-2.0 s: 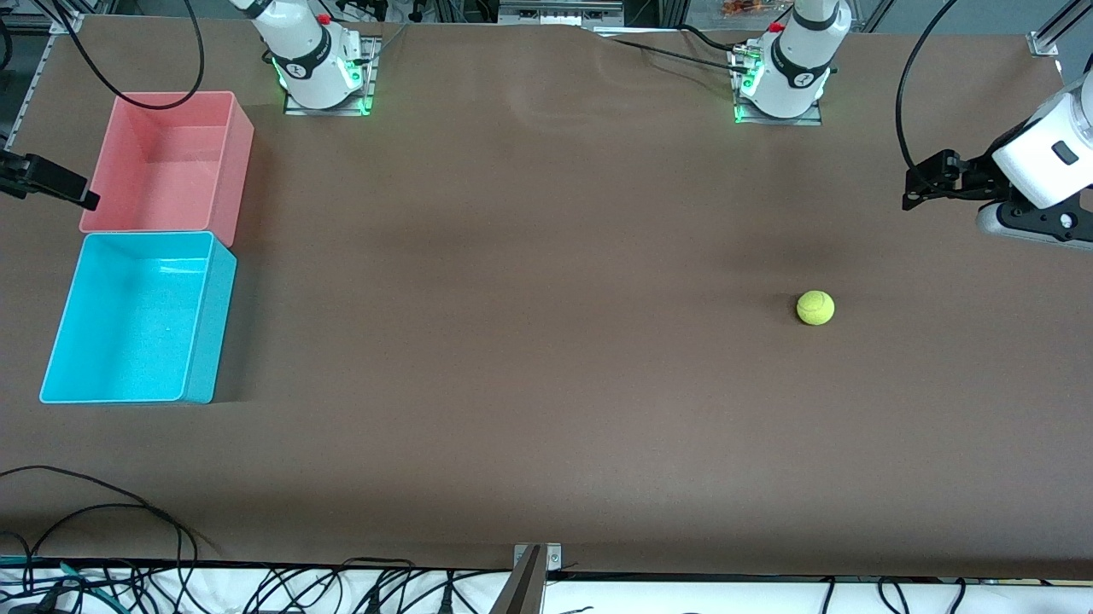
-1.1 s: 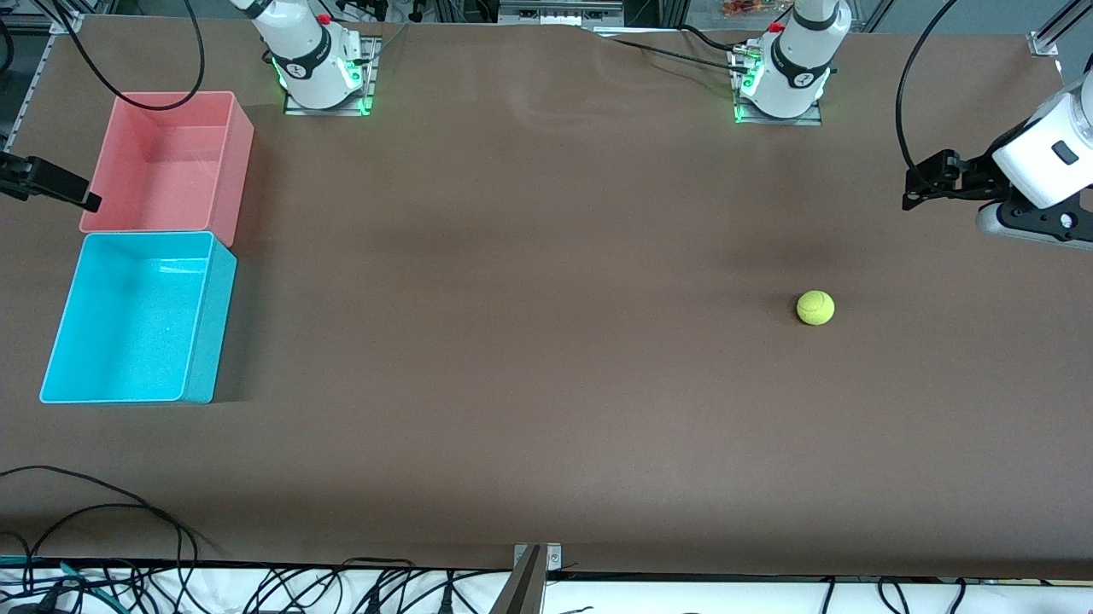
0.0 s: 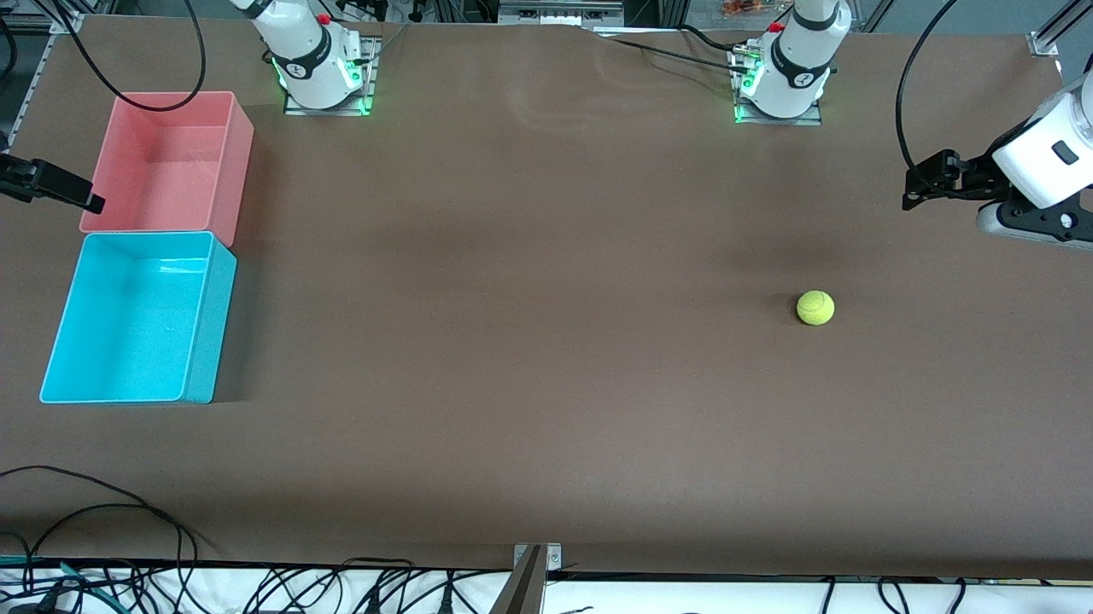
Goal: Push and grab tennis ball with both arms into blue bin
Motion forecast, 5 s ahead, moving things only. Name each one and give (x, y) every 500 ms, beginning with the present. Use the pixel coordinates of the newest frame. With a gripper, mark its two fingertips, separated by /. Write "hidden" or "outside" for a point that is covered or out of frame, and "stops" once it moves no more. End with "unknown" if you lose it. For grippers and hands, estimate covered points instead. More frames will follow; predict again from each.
robot's left gripper: (907, 202)/(977, 215) (907, 202)/(977, 215) (910, 216)/(977, 226) (906, 252)/(966, 258) (895, 263)/(954, 270) (892, 264)/(948, 271) (865, 266)/(917, 279) (853, 266)/(891, 284) (877, 283)/(882, 288) (876, 291)/(876, 291) (862, 303)/(862, 304)

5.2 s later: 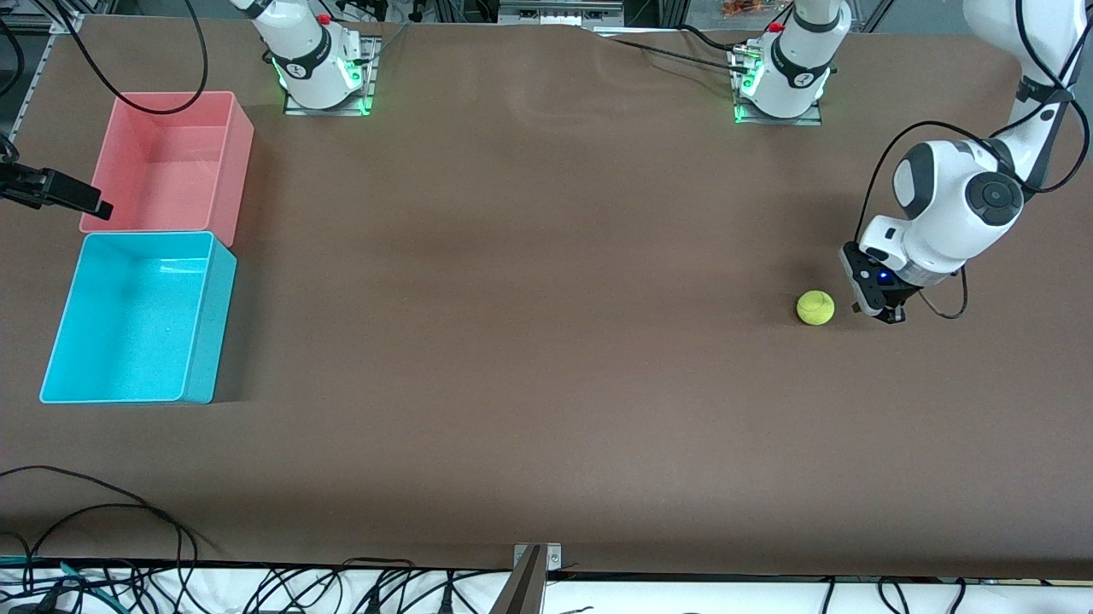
yellow tennis ball: (815, 307) (815, 307) (815, 307) (813, 307) (808, 307) (802, 307) (706, 303) (600, 299) (510, 289) (447, 279) (406, 268)
robot's left gripper: (859, 309)/(859, 310) (848, 314)/(848, 315) (845, 313)/(845, 313) (845, 312)/(845, 313) (850, 311)/(851, 311) (833, 312)/(833, 312) (773, 311)/(773, 311) (790, 314)/(790, 315) (808, 303)/(824, 327) (838, 274)/(872, 315) (856, 255)/(898, 298)
robot's right gripper: (43, 203)/(107, 212) (43, 203)/(107, 212) (43, 203)/(107, 212) (43, 203)/(107, 212) (44, 203)/(107, 212) (44, 203)/(107, 212) (45, 203)/(108, 213) (57, 210)/(120, 219) (93, 222)/(154, 228) (149, 227)/(209, 236) (185, 248)/(242, 257)

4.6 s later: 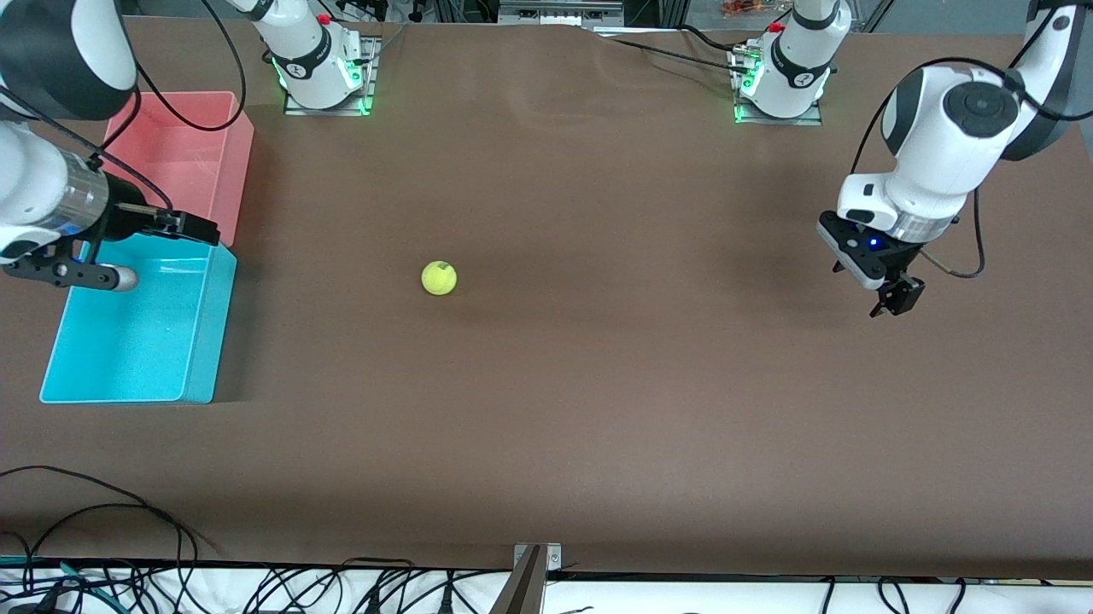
yellow tennis ball: (439, 278) (401, 267) (363, 256) (353, 250) (355, 246) (357, 243) (367, 239) (377, 235) (387, 234) (386, 237) (352, 244)
robot's left gripper: (840, 272)/(875, 313) (861, 250)/(905, 293) (904, 221)/(961, 264) (922, 183)/(994, 212) (904, 170)/(979, 187) (899, 172)/(975, 186) (892, 165)/(965, 177) (893, 162)/(966, 174) (893, 163)/(966, 174) (909, 166)/(982, 175) (911, 166)/(985, 175)
robot's right gripper: (155, 229)/(215, 239) (190, 252)/(247, 261) (233, 276)/(283, 284) (268, 252)/(317, 258) (287, 241)/(334, 242) (310, 239)/(355, 237) (337, 235)/(380, 234) (352, 236)/(393, 234) (371, 232)/(403, 230) (373, 233)/(402, 231) (360, 241)/(389, 240)

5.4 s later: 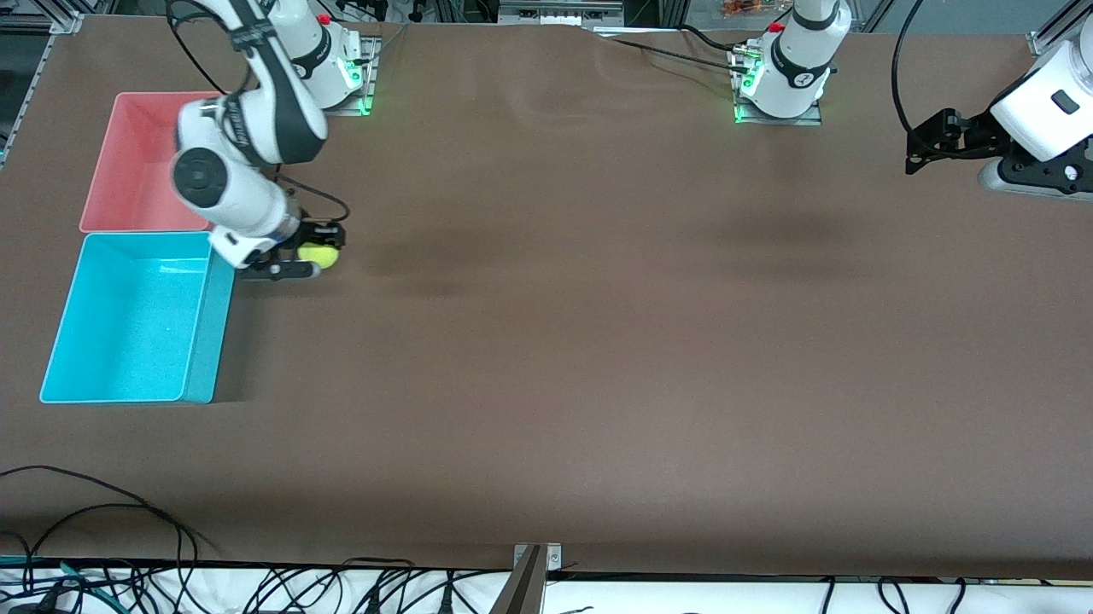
yellow tennis ball: (318, 251) (226, 259) (155, 267) (148, 273) (140, 279) (136, 282) (133, 279) (137, 280) (146, 285) stops
robot's left gripper: (911, 166)/(984, 175) (911, 171)/(985, 181) (898, 159)/(972, 169) (901, 160)/(975, 170) (902, 160)/(976, 170) (902, 161)/(976, 170) (902, 161)/(975, 170) (882, 183)/(951, 193) (896, 183)/(969, 194) stops
robot's right gripper: (303, 246)/(335, 245) (219, 260)/(252, 260) (129, 264)/(164, 262) (124, 270)/(156, 269) (126, 277)/(157, 275) (126, 280)/(157, 277) (124, 275)/(154, 272) (128, 278)/(156, 275) (127, 282)/(165, 278) (119, 289)/(161, 284) (115, 288)/(157, 283)

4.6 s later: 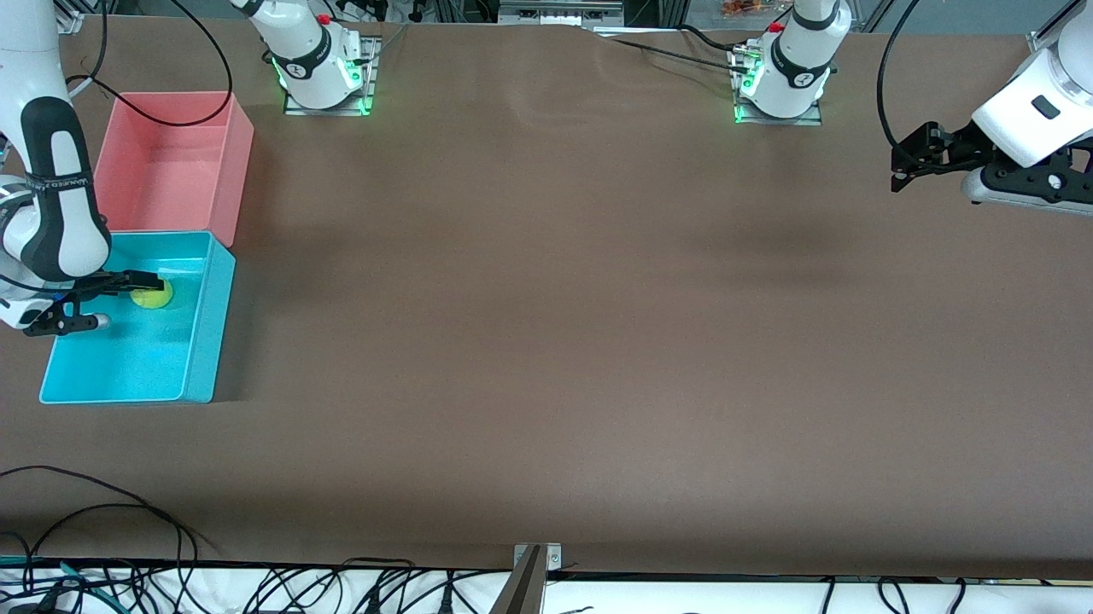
robot's right gripper: (117, 291)/(160, 286) (114, 287)/(156, 283) (95, 297)/(140, 292) (66, 298)/(116, 290) (55, 278)/(113, 266) (87, 227)/(148, 218) (44, 175)/(112, 171) (35, 146)/(103, 146) (37, 158)/(107, 162) (43, 159)/(113, 163) (33, 166)/(104, 173)

